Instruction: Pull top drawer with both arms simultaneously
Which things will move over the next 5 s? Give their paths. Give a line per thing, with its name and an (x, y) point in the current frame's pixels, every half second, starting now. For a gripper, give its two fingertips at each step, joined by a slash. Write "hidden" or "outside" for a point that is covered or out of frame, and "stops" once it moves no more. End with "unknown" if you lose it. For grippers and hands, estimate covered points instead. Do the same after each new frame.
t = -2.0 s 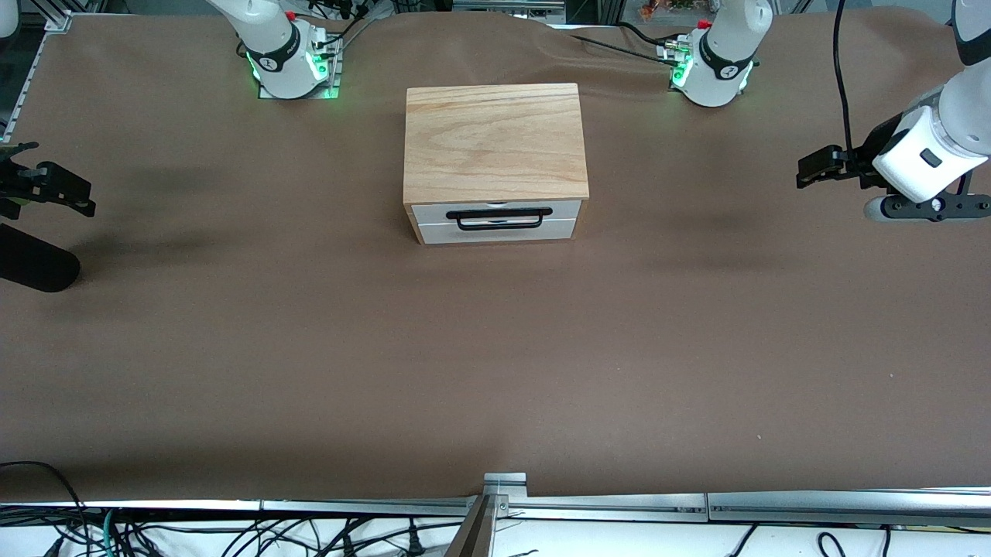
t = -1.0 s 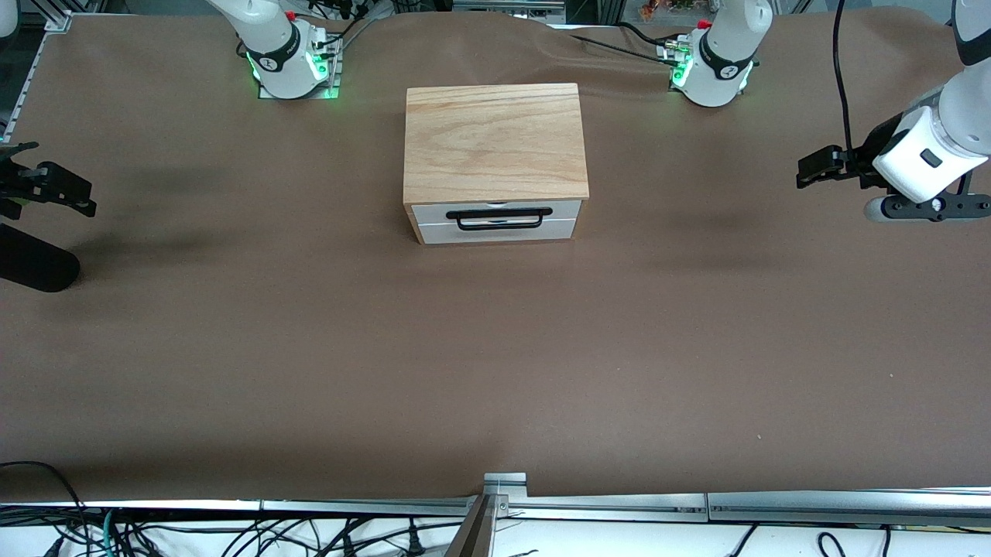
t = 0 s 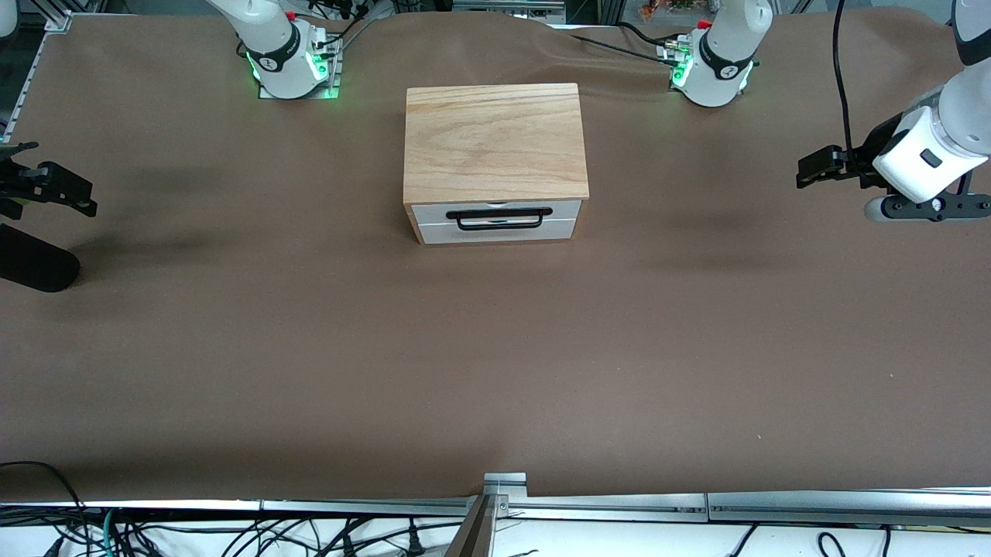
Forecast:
robot's left gripper: (799, 181)/(858, 181) (799, 181)/(858, 180) (799, 181)/(858, 180) (799, 182)/(857, 181) (785, 183)/(841, 183) (773, 188)/(827, 189) (708, 204)/(747, 206) (671, 209)/(692, 221) (621, 238)/(625, 252) (562, 233)/(560, 249) (539, 216)/(537, 234)
robot's right gripper: (22, 213)/(91, 211) (23, 213)/(91, 211) (26, 213)/(93, 211) (40, 217)/(105, 214) (70, 223)/(130, 218) (184, 246)/(221, 237) (274, 276)/(290, 264) (337, 279)/(346, 264) (370, 280)/(372, 265) (416, 265)/(413, 248) (452, 255)/(449, 235)

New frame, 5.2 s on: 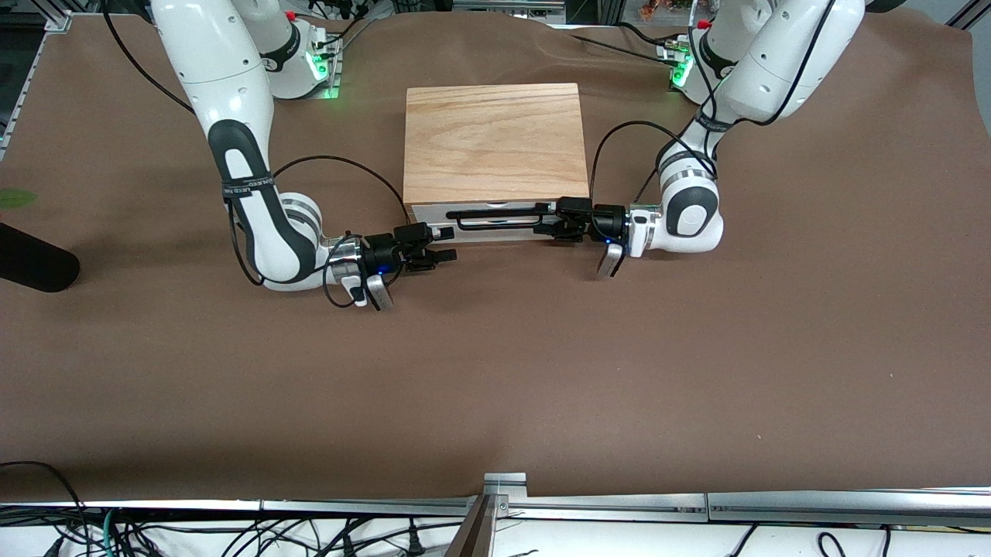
white-fronted wooden top drawer with black handle: (495, 166) (495, 166) (495, 166) (495, 166) (495, 167) (495, 167) (495, 168) (495, 176) (496, 194) (497, 208) (497, 221)
robot's left gripper: (535, 209)/(533, 228) (526, 209)/(524, 222) (523, 213)/(523, 220) (524, 213)/(523, 220) (533, 217)/(532, 223) (532, 217)/(532, 221) (533, 218)/(532, 221) (533, 230)/(532, 233) (534, 249)/(533, 251) (535, 262)/(535, 264) (534, 277)/(534, 279)
robot's right gripper: (458, 252)/(456, 231) (469, 243)/(466, 222) (476, 233)/(473, 211) (479, 229)/(477, 212) (482, 222)/(481, 216) (482, 219)/(482, 216) (482, 221)/(482, 217) (482, 232)/(482, 230) (483, 250)/(483, 249) (484, 265)/(484, 263) (482, 279)/(482, 277)

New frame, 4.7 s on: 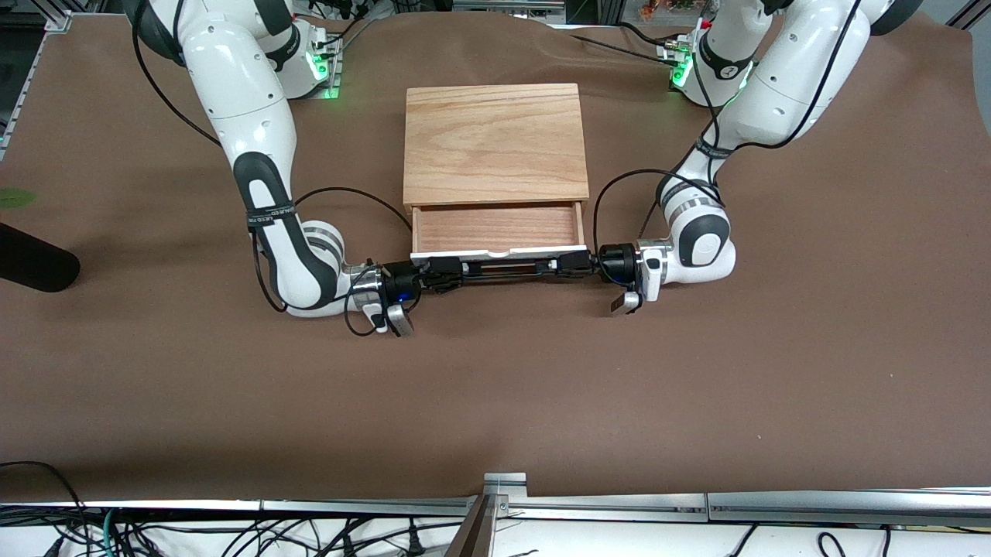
white-fronted wooden top drawer with black handle: (497, 213) (497, 226) (497, 234) stops
robot's left gripper: (535, 268)/(535, 270) (533, 283)/(533, 284) (533, 291)/(533, 292) (534, 295)/(534, 295) (534, 295)/(534, 295) (585, 323)/(581, 318) (651, 293)/(666, 293) (733, 233)/(767, 243) (821, 206)/(875, 220) (841, 161)/(897, 169) (839, 126)/(902, 131)
robot's right gripper: (484, 270)/(484, 268) (481, 283)/(481, 282) (481, 292)/(481, 290) (471, 311)/(471, 306) (432, 344)/(432, 328) (374, 343)/(388, 327) (287, 330)/(320, 322) (205, 293)/(254, 292) (116, 261)/(175, 262) (19, 195)/(78, 205) (10, 175)/(77, 177)

